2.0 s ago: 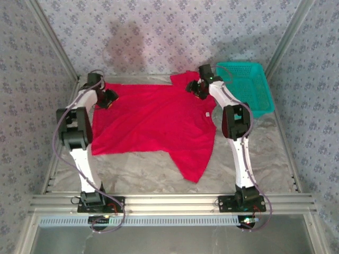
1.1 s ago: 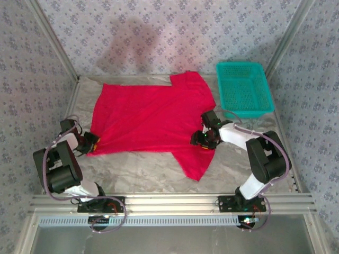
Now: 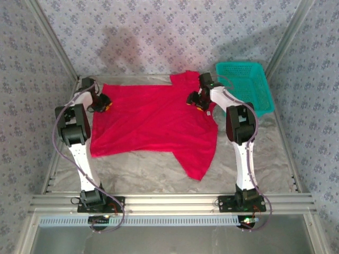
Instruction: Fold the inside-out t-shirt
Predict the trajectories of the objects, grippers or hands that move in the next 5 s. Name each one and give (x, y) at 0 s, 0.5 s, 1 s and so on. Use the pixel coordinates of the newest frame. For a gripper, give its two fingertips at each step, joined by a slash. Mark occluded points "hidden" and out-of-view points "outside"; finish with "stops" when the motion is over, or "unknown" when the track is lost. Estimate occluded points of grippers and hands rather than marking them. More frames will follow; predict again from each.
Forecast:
red t-shirt: (160, 121) (159, 120) (159, 120) (158, 119) (158, 118) (158, 117) (158, 118) (160, 123) (161, 128) (161, 129) (161, 125)
robot's left gripper: (108, 107)/(110, 105) (107, 110)/(111, 107) (112, 137)/(116, 134) (112, 135)/(115, 132) (112, 135)/(116, 132) (113, 136)/(117, 132) (109, 140)/(111, 137) (105, 139)/(106, 137) (104, 141)/(106, 138) (106, 126)/(109, 124) (109, 121)/(111, 118)
robot's right gripper: (189, 104)/(198, 108) (192, 134)/(203, 136) (193, 173)/(207, 173) (198, 163)/(199, 163) (178, 139)/(189, 136) (187, 156)/(196, 156) (184, 151)/(185, 151) (209, 168)/(210, 168) (212, 171)/(223, 175) (195, 135)/(205, 138) (190, 105)/(198, 108)

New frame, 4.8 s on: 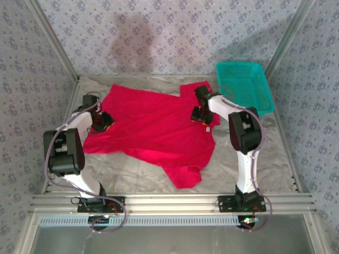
red t-shirt: (161, 130) (160, 118) (160, 115) (160, 115) (161, 119) (162, 123) (162, 123) (163, 123) (163, 123) (161, 119) (159, 112)
robot's left gripper: (109, 126)/(112, 123) (108, 114)/(111, 111) (110, 106)/(112, 103) (110, 126)/(113, 122) (106, 138)/(109, 135) (104, 134)/(107, 130) (101, 142)/(105, 135) (88, 151)/(93, 145) (96, 159)/(98, 155) (94, 149)/(94, 149) (81, 124)/(81, 124)
robot's right gripper: (194, 120)/(203, 123) (190, 95)/(198, 98) (181, 81)/(189, 84) (188, 111)/(198, 114) (202, 137)/(211, 141) (199, 128)/(210, 132) (199, 132)/(209, 136) (209, 160)/(219, 162) (208, 173)/(218, 176) (210, 165)/(211, 165) (212, 128)/(213, 128)

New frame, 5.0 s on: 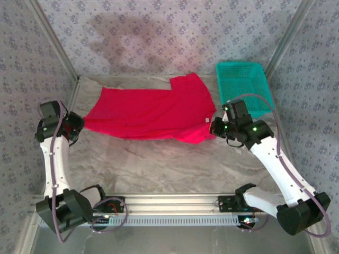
red t-shirt: (159, 112) (162, 115) (163, 117) (163, 117) (163, 117) (159, 102) (146, 86) (141, 124) (155, 133) (160, 137) (160, 136)
robot's left gripper: (81, 124)/(81, 124) (94, 131)/(94, 131) (103, 136)/(106, 133) (100, 137)/(105, 131) (105, 134)/(105, 134) (76, 92)/(76, 92) (25, 59)/(25, 59) (52, 62)/(52, 62) (93, 96)/(98, 90) (113, 116)/(118, 110) (107, 130)/(112, 123)
robot's right gripper: (212, 128)/(212, 128) (223, 129)/(223, 130) (218, 131)/(218, 131) (217, 130)/(218, 130) (217, 130)/(218, 130) (223, 96)/(224, 96) (261, 63)/(261, 63) (244, 53)/(244, 53) (201, 71)/(208, 76) (187, 98)/(196, 102) (195, 122)/(204, 126)

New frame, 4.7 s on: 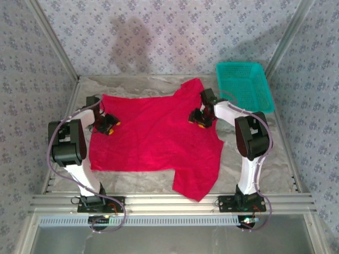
red t-shirt: (160, 137) (159, 136) (157, 136) (155, 123) stops
robot's left gripper: (113, 130)/(118, 124) (109, 123)/(114, 117) (111, 108)/(116, 103) (113, 94)/(118, 89) (91, 113)/(95, 108) (90, 148)/(93, 142) (89, 144)/(89, 144) (87, 144)/(87, 144) (84, 144)/(84, 144) (85, 146)/(86, 144) (90, 153)/(92, 150)
robot's right gripper: (191, 121)/(199, 124) (192, 116)/(201, 119) (178, 95)/(185, 99) (184, 82)/(189, 88) (181, 93)/(189, 97) (200, 146)/(209, 148) (198, 176)/(205, 177) (194, 175)/(197, 176) (203, 170)/(203, 170) (207, 162)/(207, 162) (205, 159)/(206, 159)

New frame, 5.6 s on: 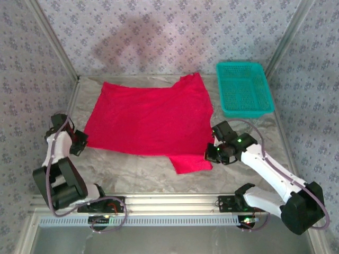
red t-shirt: (156, 122) (157, 124) (155, 115) (154, 114) (154, 113) (154, 111) (152, 112) (153, 118) (157, 125) stops
robot's left gripper: (85, 146)/(85, 146) (84, 146)/(84, 146) (85, 129)/(85, 129) (88, 116)/(88, 116) (90, 116)/(93, 112) (97, 128)/(100, 124) (95, 131)/(96, 128) (91, 136)/(92, 134) (90, 138)/(92, 135) (101, 135)/(103, 133) (100, 135)/(103, 133)
robot's right gripper: (207, 158)/(207, 159) (211, 159)/(211, 159) (203, 120)/(203, 120) (198, 103)/(198, 103) (194, 96)/(200, 100) (189, 118)/(197, 121) (195, 129)/(201, 132) (200, 134)/(204, 136) (201, 140)/(208, 141) (183, 144)/(192, 144) (182, 126)/(183, 126)

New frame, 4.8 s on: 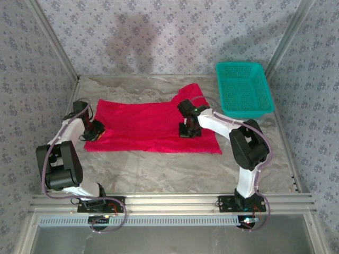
robot's right gripper: (185, 137)/(186, 137) (174, 117)/(179, 116) (185, 131)/(195, 131) (186, 124)/(196, 126) (181, 104)/(191, 106) (189, 122)/(201, 123) (183, 114)/(194, 116) (180, 107)/(192, 110) (180, 108)/(189, 108) (172, 119)/(181, 117) (176, 117)/(177, 116)

